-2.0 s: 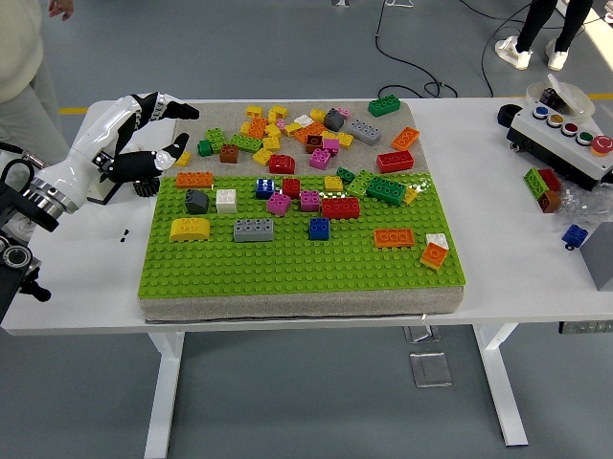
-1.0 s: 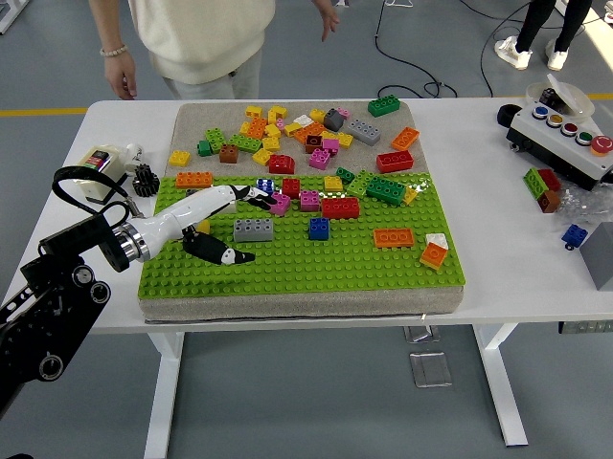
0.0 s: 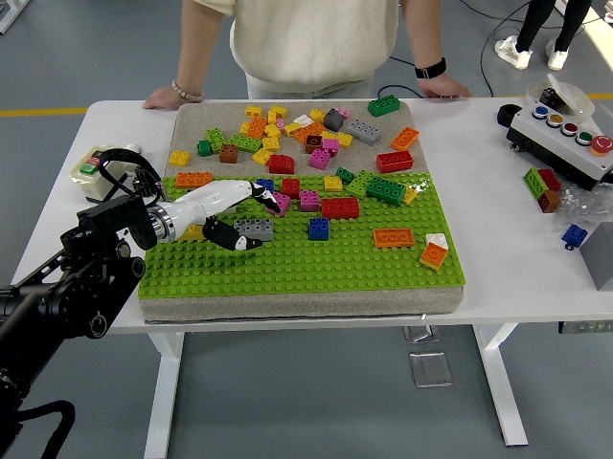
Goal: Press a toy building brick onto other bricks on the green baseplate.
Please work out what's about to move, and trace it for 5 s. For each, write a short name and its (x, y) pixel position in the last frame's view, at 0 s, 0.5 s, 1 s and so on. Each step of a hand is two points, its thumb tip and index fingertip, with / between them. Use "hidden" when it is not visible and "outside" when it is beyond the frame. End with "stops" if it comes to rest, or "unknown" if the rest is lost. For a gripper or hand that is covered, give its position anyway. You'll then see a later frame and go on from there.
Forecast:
long grey brick: (254, 229) (254, 229) (254, 229) (254, 229) (253, 229) (253, 229) (255, 227) (253, 224) (247, 234) (241, 245) (239, 251)
robot hand: (262, 243)/(280, 211) (261, 234)/(276, 207) (261, 236)/(277, 201) (257, 244)/(274, 206) (255, 247)/(270, 212) (256, 242)/(267, 214) (258, 235)/(266, 217) (256, 231)/(264, 216) (250, 241)/(257, 226) (244, 252)/(250, 238) (243, 257)/(247, 244)
human hand on the right: (427, 96)/(456, 99) (446, 97)/(473, 104) stops

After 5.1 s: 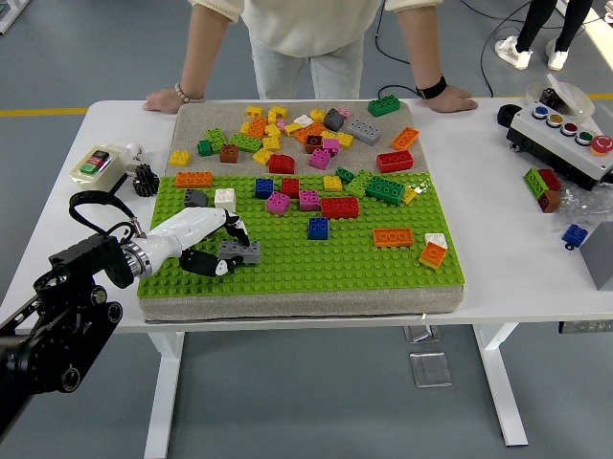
robot hand: (242, 258)/(247, 245) (241, 259)/(247, 246) (245, 261)/(250, 247) (244, 263)/(250, 248) (246, 271)/(252, 245) (251, 277)/(257, 237) (255, 275)/(263, 227) (256, 269)/(263, 212) (252, 268)/(257, 211) (243, 264)/(248, 207) (238, 261)/(243, 204)

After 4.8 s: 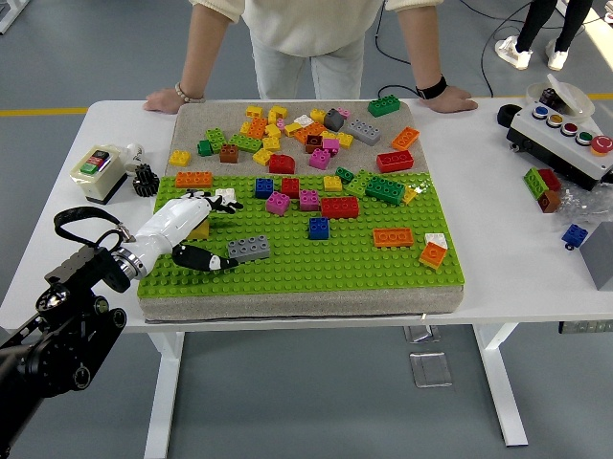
robot hand: (239, 262)/(243, 206) (237, 259)/(243, 203) (237, 258)/(243, 202) (237, 258)/(243, 202) (237, 257)/(243, 201) (236, 256)/(243, 199) (232, 253)/(238, 197) (222, 249)/(232, 194) (221, 248)/(234, 194) (228, 248)/(240, 193) (224, 241)/(234, 185)

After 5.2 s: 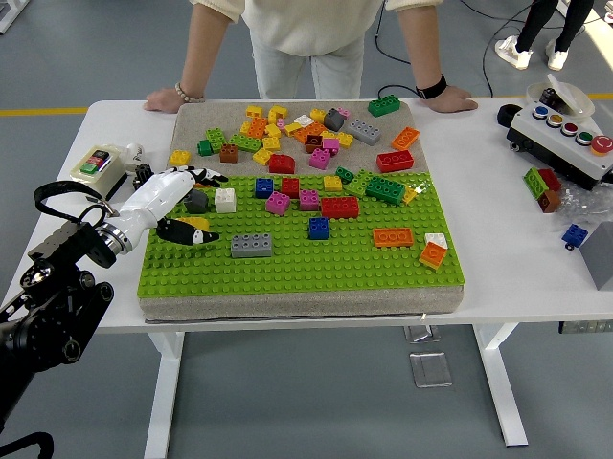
robot hand: (219, 236)/(228, 180) (236, 252)/(240, 211) (265, 264)/(261, 229) (265, 268)/(258, 236) (265, 271)/(258, 240) (264, 273)/(257, 241) (264, 276)/(259, 242) (265, 278)/(259, 244) (265, 276)/(260, 242) (255, 252)/(250, 217) (234, 227)/(227, 186)
human hand on the left: (158, 101)/(144, 108) (158, 101)/(144, 108) (158, 101)/(144, 108) (158, 101)/(144, 108) (158, 101)/(144, 108) (158, 101)/(144, 108) (158, 101)/(144, 108) (158, 101)/(144, 108) (188, 104)/(173, 115) (253, 125)/(236, 146) (274, 144)/(254, 169)
human hand on the right: (450, 98)/(477, 105) (450, 98)/(477, 105) (450, 98)/(477, 105) (450, 98)/(477, 105) (450, 98)/(477, 105) (450, 98)/(477, 105) (450, 98)/(477, 105) (450, 98)/(477, 105) (449, 98)/(475, 105) (443, 97)/(471, 103) (426, 100)/(456, 108)

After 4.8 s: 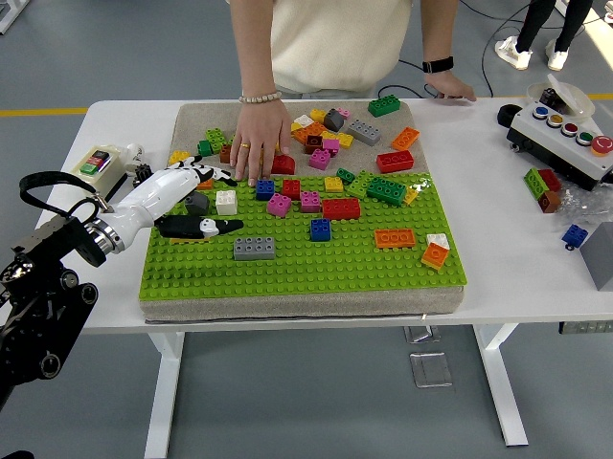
robot hand: (243, 224)/(237, 185) (219, 232)/(214, 187) (200, 233)/(201, 199) (197, 236)/(198, 208) (194, 243)/(194, 210) (194, 247)/(195, 216) (195, 244)/(196, 213) (193, 236)/(196, 215) (191, 232)/(195, 215) (191, 230)/(196, 213) (194, 226)/(200, 208)
human hand on the left: (285, 153)/(265, 179) (256, 131)/(238, 154) (223, 142)/(208, 161) (205, 125)/(199, 143) (179, 78)/(177, 90) (193, 76)/(195, 85) (199, 77)/(203, 87) (201, 79)/(206, 89) stops
human hand on the right: (439, 97)/(469, 99) (407, 105)/(437, 120) (352, 142)/(378, 159) stops

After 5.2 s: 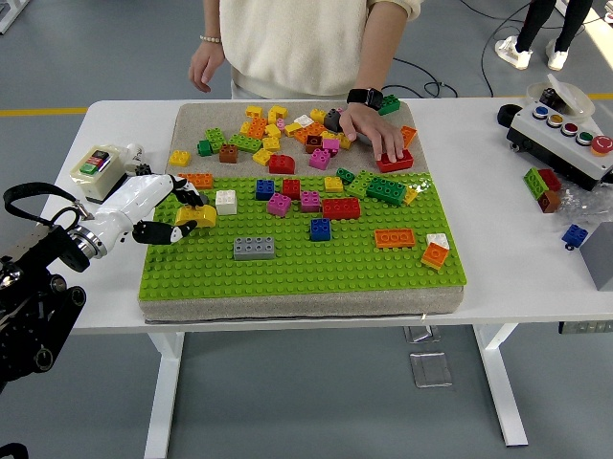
curved yellow brick: (196, 217) (206, 216) (206, 226) (200, 239) (201, 238) (205, 232) (210, 233) stops
robot hand: (196, 223)/(202, 206) (206, 223)/(212, 204) (212, 228)/(218, 209) (213, 235)/(217, 211) (206, 235)/(201, 197) (196, 228)/(190, 191) (192, 228)/(187, 189) (189, 229)/(186, 164) (174, 200)/(182, 175) (174, 188)/(190, 169) (201, 235)/(211, 180)
human hand on the left: (205, 82)/(209, 92) (205, 83)/(209, 93) (195, 81)/(194, 92) (197, 99)/(187, 116) (250, 190)/(225, 219) (241, 211)/(209, 244) (245, 211)/(213, 247) (262, 91)/(255, 105) (194, 88)/(193, 94) (214, 89)/(211, 96) (215, 87)/(212, 94)

